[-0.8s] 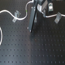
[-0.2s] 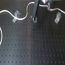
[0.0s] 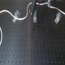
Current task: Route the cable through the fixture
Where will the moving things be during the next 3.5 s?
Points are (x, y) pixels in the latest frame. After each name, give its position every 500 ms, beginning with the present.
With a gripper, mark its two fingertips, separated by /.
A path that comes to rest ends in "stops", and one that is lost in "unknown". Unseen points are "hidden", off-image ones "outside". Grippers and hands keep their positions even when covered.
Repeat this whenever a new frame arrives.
white cable with colored marks: (27, 10) (27, 10) (28, 11) (29, 11) (29, 11) (29, 12) stops
robot gripper: (49, 7)/(50, 7) (46, 5)/(47, 4) (49, 5)/(50, 5) (55, 5)/(56, 5) (57, 7)/(58, 7) (58, 10)/(59, 10) (57, 11)/(58, 10) (57, 11)/(58, 11)

